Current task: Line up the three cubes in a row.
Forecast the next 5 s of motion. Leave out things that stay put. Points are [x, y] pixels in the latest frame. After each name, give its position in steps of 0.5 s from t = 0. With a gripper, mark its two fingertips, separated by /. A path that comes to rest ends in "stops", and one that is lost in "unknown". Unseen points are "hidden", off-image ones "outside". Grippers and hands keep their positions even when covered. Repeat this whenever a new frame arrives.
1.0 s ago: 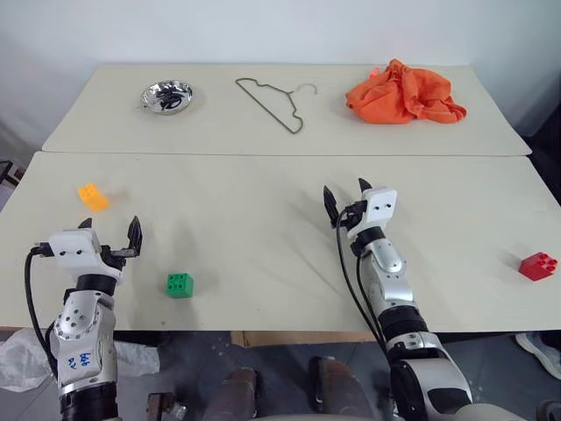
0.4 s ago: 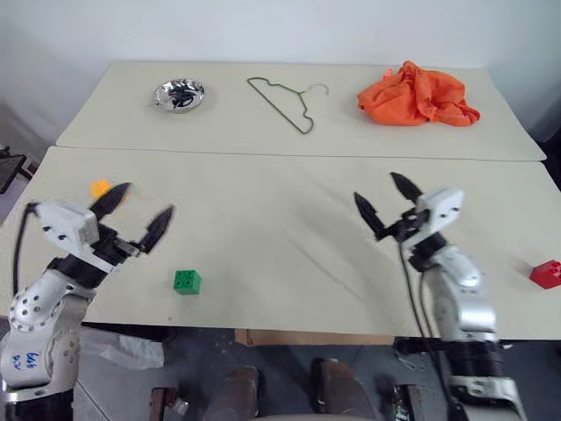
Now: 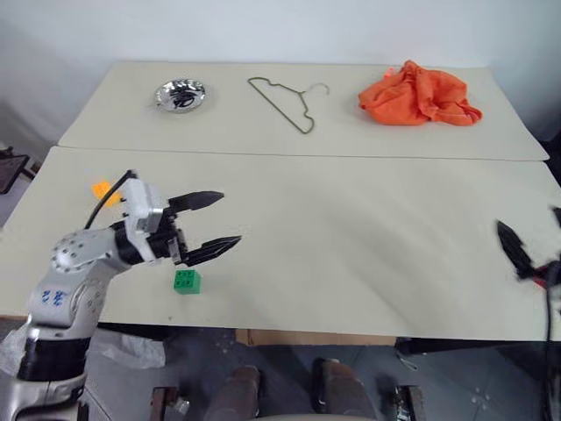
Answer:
red toy brick: [548, 275] [544, 268] [544, 268] [478, 248] [393, 222] [334, 265] [354, 269] [362, 269] stops
green toy brick: [187, 282] [183, 284] [183, 284] [180, 286] [176, 288] [181, 285] stops
yellow toy brick: [106, 194] [99, 197] [101, 196] [96, 199] [89, 202] [95, 196] stops
left gripper: [224, 195]/[242, 237] [250, 218]/[257, 262] [252, 210]/[261, 254] [245, 211]/[256, 256] [238, 211]/[250, 255] [225, 213]/[242, 255] [222, 209]/[238, 252] [225, 211]/[240, 254] [122, 258]/[148, 286] [90, 298]/[116, 323] [157, 269]/[172, 304]
right gripper: [497, 220]/[552, 207] [551, 296]/[559, 285] [547, 249]/[559, 249] [463, 241]/[486, 235] [378, 231]/[393, 211] [327, 278]/[327, 254] [346, 282]/[347, 258] [356, 284]/[352, 258] [364, 287]/[359, 246] [379, 291]/[375, 243] [398, 296]/[396, 249]

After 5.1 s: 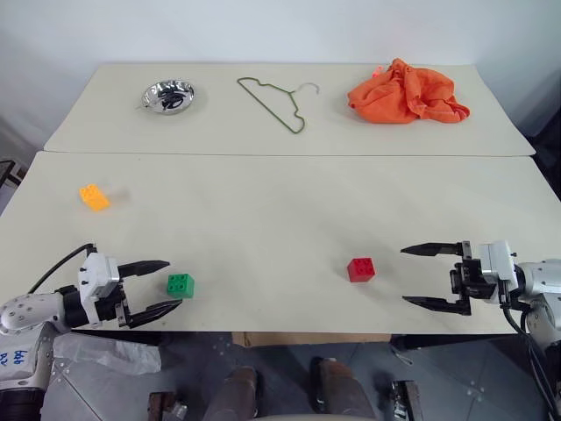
green toy brick: [181, 285] [202, 265] [300, 267] [303, 270] stops
yellow toy brick: [94, 196] [103, 193] [96, 196] [99, 196] [97, 196] [97, 196] [97, 196] [97, 195] [100, 190] [136, 194] [238, 262]
left gripper: [170, 263]/[183, 301] [204, 252]/[209, 271] [306, 255]/[307, 275] [297, 243]/[298, 272] [281, 225]/[280, 267] [191, 192]/[204, 220] [128, 193]/[149, 200] [78, 194]/[106, 185] [85, 189]/[109, 181] [123, 191]/[143, 193] [237, 248]/[241, 271]
right gripper: [401, 297]/[400, 251] [409, 301]/[408, 253] [418, 291]/[424, 244] [409, 289]/[414, 241] [399, 288]/[403, 240] [382, 289]/[384, 241] [370, 292]/[373, 242] [360, 296]/[364, 245] [362, 300]/[367, 250] [368, 296]/[377, 248] [386, 304]/[397, 256]

